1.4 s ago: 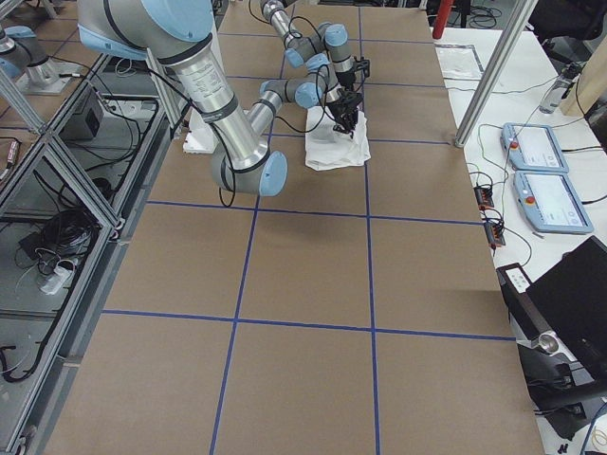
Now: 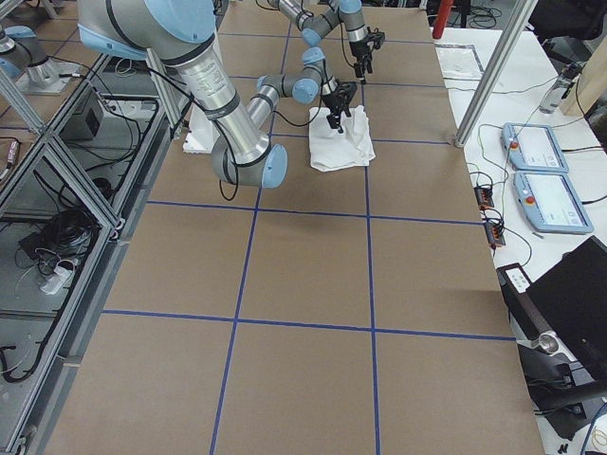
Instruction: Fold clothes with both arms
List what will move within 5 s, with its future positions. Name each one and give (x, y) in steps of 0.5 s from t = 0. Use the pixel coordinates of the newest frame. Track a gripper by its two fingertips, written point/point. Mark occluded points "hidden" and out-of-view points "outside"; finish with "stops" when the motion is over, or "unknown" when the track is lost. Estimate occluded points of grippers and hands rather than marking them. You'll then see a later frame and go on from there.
robot's left gripper: (370, 76)/(364, 86) (370, 75)/(364, 86) (370, 75)/(364, 86) (363, 83)/(359, 93) (345, 102)/(341, 112) (354, 111)/(352, 123) (393, 97)/(394, 111) (412, 74)/(413, 87) (397, 56)/(392, 68) (378, 21)/(370, 30) outside/(352, 1)
robot's right gripper: (350, 118)/(343, 133) (352, 134)/(347, 147) (388, 160)/(385, 172) (404, 153)/(403, 165) (398, 141)/(397, 156) (397, 143)/(395, 157) (396, 147)/(394, 162) (395, 144)/(394, 159) (390, 142)/(392, 159) (380, 176)/(387, 197) (344, 248)/(350, 276)

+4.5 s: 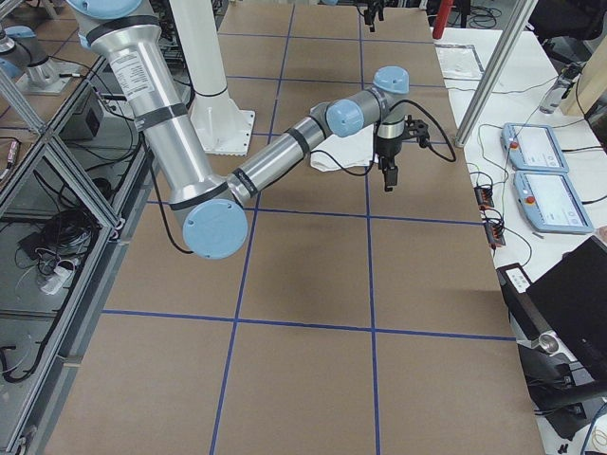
robot's left gripper: (380, 24)/(372, 34) outside/(353, 3) outside outside outside stops
robot's right gripper: (381, 171)/(388, 191) (349, 242)/(355, 269) (316, 276)/(316, 307) (306, 283)/(303, 314) (306, 282)/(303, 314) (306, 282)/(303, 314) (306, 282)/(304, 314) (307, 282)/(304, 314) (307, 282)/(304, 314) (309, 280)/(308, 312) (314, 279)/(314, 311)

